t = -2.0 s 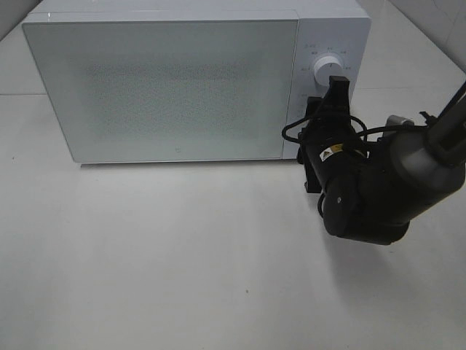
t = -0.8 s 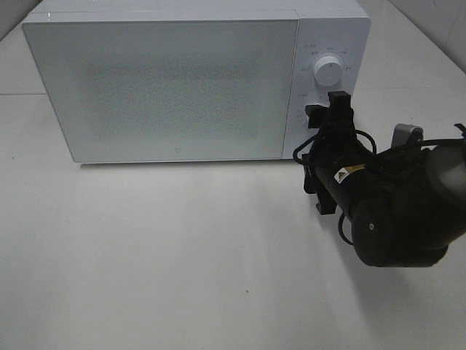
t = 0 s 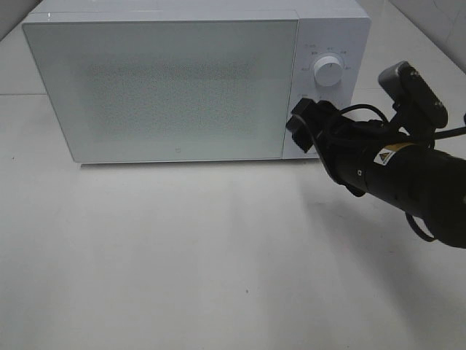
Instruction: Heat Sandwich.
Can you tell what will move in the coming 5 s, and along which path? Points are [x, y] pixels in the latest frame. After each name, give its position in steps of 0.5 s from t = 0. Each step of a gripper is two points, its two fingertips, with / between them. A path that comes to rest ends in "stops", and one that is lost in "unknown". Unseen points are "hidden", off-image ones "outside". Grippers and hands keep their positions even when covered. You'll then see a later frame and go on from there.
black robot gripper: [308, 106]/[293, 133] [352, 145]/[328, 174] [393, 145]/[364, 184] outside outside outside outside outside outside outside [411, 108]/[404, 133]

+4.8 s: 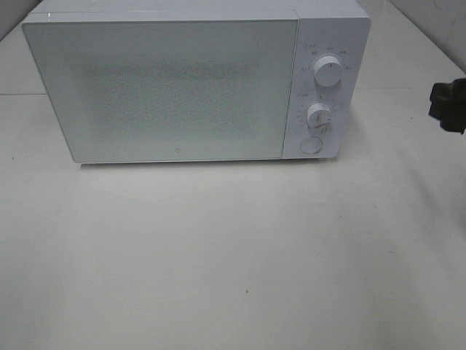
white microwave door: [170, 91] [170, 91] [170, 91] [170, 91] [170, 91] [170, 91] [170, 91] [170, 91] [170, 91] [159, 115] [125, 147]
black robot gripper: [435, 89]/[431, 111] [374, 136]/[363, 166] [330, 168]/[315, 201] [328, 164]/[325, 206] [343, 159]/[352, 203] [339, 166]/[341, 193] [323, 156]/[325, 174] [313, 146]/[315, 158] [310, 143]/[311, 153] stops

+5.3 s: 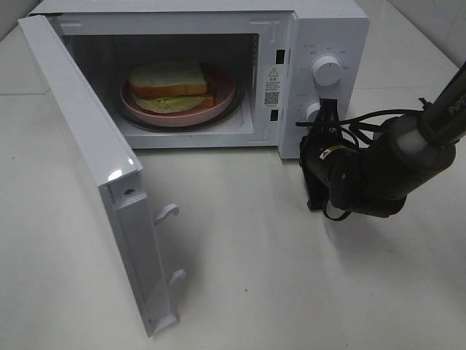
white microwave door: [98, 162] [89, 167] stops
black robot gripper: [307, 141]/[308, 151] [305, 139]/[307, 149] [310, 150]/[314, 157] [307, 145]/[319, 172] [301, 136]/[323, 188] [300, 155]/[324, 197] [350, 204]/[368, 213] [366, 206]/[373, 214] [370, 229]/[383, 216] [337, 206]/[348, 192] [286, 178]/[295, 164]

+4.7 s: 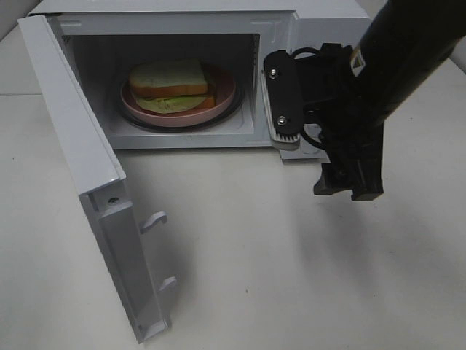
pink plate with sandwich: [178, 95] [178, 95] [178, 95] [178, 95] [178, 95] [184, 94] [194, 93] [193, 94] [192, 95] [188, 97] [185, 103]
black robot gripper: [315, 191]/[326, 177] [267, 170]/[274, 155] [220, 150]/[224, 134] [198, 142]/[201, 125] [185, 133]/[188, 115] [186, 128]/[188, 112] [194, 125]/[194, 114] [196, 126]/[196, 115] [199, 126]/[200, 115] [205, 123]/[207, 112] [215, 125]/[218, 114]

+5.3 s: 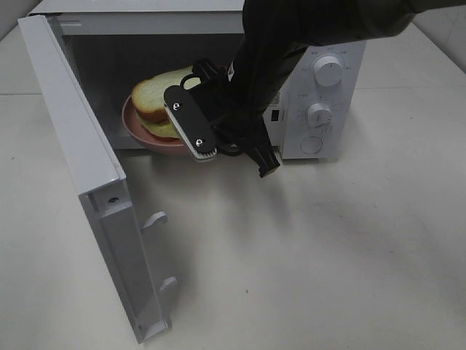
pink plate with sandwich: [186, 111] [198, 111] [227, 128] [258, 146] [289, 158] [340, 167] [402, 162] [454, 147] [465, 149] [465, 151] hidden
black robot gripper: [224, 131]/[228, 120] [249, 132]/[254, 120] [285, 151]/[291, 138] [323, 171]/[329, 157] [360, 186]/[367, 171] [415, 196]/[422, 180] [463, 195]/[465, 180] [465, 184]/[465, 171] [463, 184]/[465, 171] [456, 178]/[462, 165] [458, 177]/[463, 166]

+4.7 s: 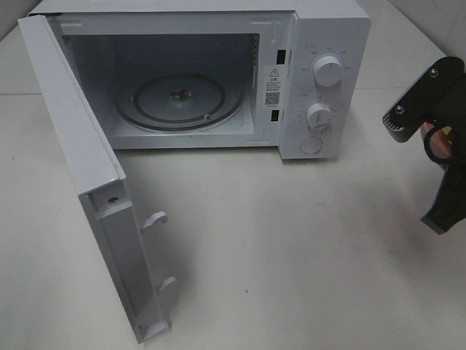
pink plate with sandwich: [465, 151] hidden hidden hidden [465, 208] stops
black robot gripper: [451, 172]/[460, 160] [463, 180]/[465, 169] [461, 195]/[465, 184] [459, 210]/[465, 199] [455, 225]/[464, 214] [452, 229]/[463, 218] [443, 232]/[464, 218] [437, 214]/[461, 201] [431, 200]/[459, 192] outside outside

